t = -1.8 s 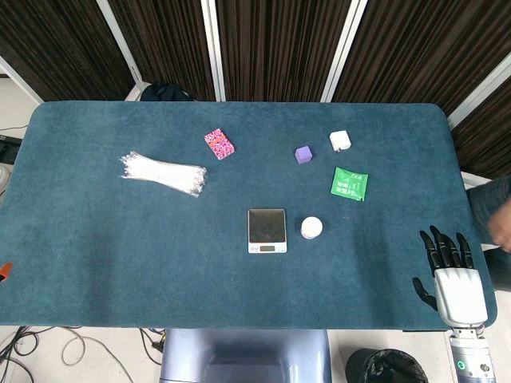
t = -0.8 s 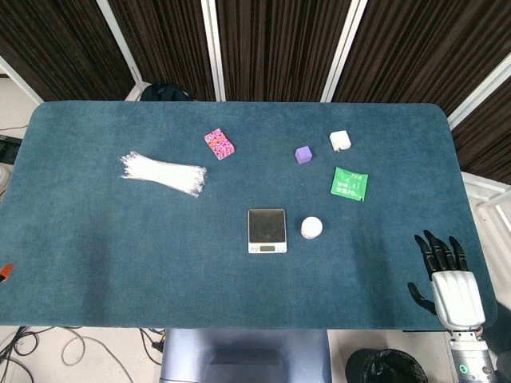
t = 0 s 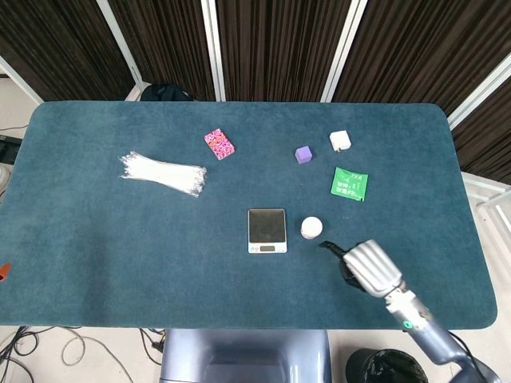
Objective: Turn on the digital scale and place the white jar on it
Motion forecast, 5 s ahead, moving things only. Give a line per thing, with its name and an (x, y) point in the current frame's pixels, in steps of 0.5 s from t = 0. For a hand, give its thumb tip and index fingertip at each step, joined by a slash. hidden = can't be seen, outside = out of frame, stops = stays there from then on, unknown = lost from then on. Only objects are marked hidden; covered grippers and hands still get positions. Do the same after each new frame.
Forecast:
right robot hand: (345, 263)/(319, 245) (312, 264)/(286, 241) (288, 264)/(260, 243) (278, 269)/(252, 247) (275, 267)/(249, 247) stops

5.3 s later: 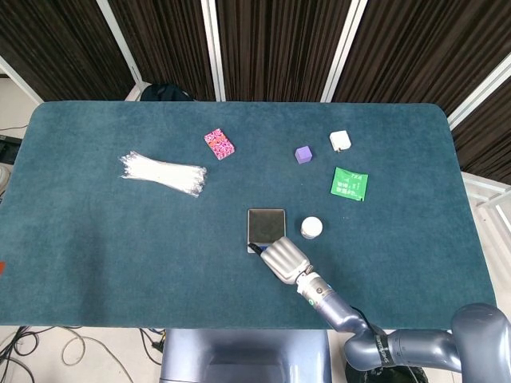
white jar: (311, 227) (311, 227) hidden (311, 227) (311, 228) (306, 229) (288, 225) (266, 227) stops
right robot hand: (272, 263)/(248, 244) (270, 245)/(247, 214) (290, 237)/(271, 199) (305, 244)/(288, 209) (311, 242)/(298, 212) (305, 240)/(297, 216) (288, 235)/(277, 212) (266, 237)/(254, 213) (263, 237)/(248, 210) (270, 240)/(252, 207) (312, 240)/(296, 201)

